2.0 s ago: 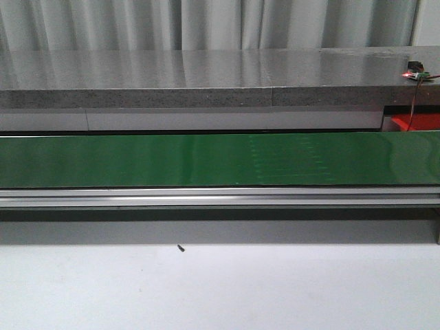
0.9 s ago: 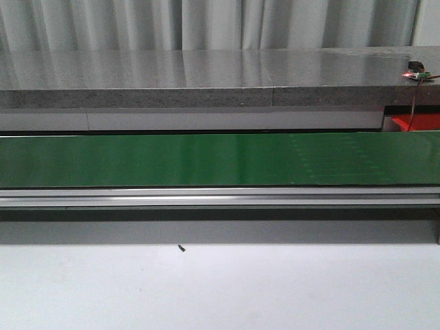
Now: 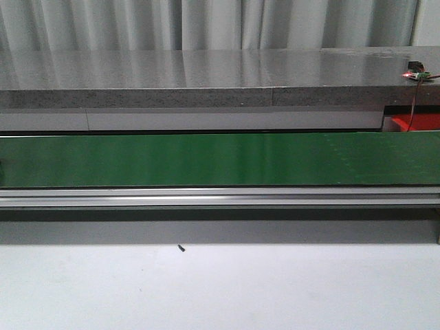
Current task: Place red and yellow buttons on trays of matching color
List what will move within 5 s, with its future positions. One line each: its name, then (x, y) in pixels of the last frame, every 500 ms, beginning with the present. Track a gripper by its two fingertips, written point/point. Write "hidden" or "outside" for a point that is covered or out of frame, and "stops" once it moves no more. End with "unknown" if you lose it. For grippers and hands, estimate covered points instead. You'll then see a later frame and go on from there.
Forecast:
red push button: hidden (1, 136) (14, 135) (36, 135) (57, 134) (79, 134) (99, 133) (119, 133) (142, 133) (164, 133) (187, 133)

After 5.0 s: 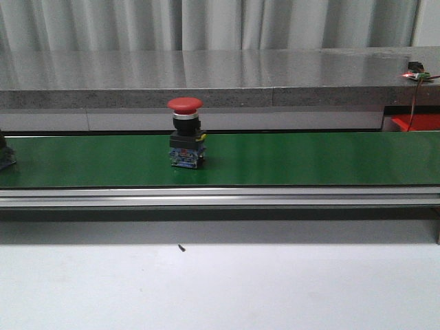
red push button: (187, 133) (212, 133) (233, 132) (257, 132) (292, 111) (328, 89) (422, 69) hidden hidden hidden hidden
red push button: (1, 140) (12, 137) (32, 136) (56, 136) (78, 136) (100, 135) (123, 135) (145, 135) (168, 135) (192, 135) (214, 134)
robot's right gripper: outside outside (339, 66)/(377, 66) (280, 106)/(308, 100) (268, 119)/(292, 114) (292, 94)/(311, 91) (435, 52)/outside outside outside outside outside

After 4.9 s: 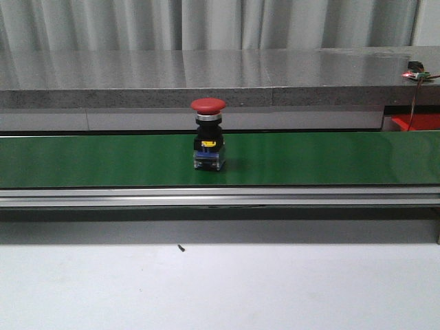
red push button: (209, 134) (234, 134) (256, 134) (280, 134) (304, 134) (326, 133) (351, 125) (383, 86) (425, 57) hidden (439, 114)
robot's right gripper: outside outside outside (427, 51)/outside (363, 85)/(384, 81) (344, 116)/(364, 113) (331, 118)/(349, 116) (343, 79)/(361, 78) (414, 44)/(436, 45) outside outside

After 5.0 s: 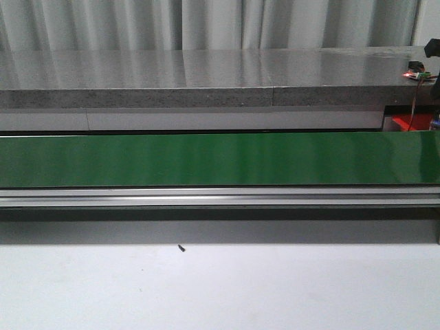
robot's right gripper: outside (438, 109)/outside (436, 109)/outside (437, 104)/outside outside outside outside outside outside stops

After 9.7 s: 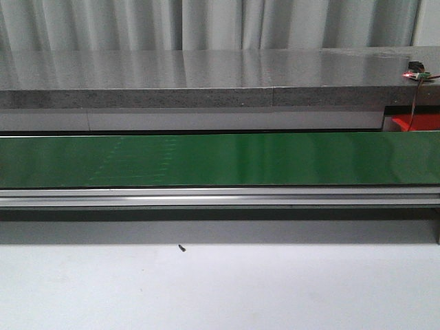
yellow push button: hidden hidden hidden (3, 139) (17, 135) (41, 135) (65, 135) (89, 135) (112, 135) (138, 134) (162, 134)

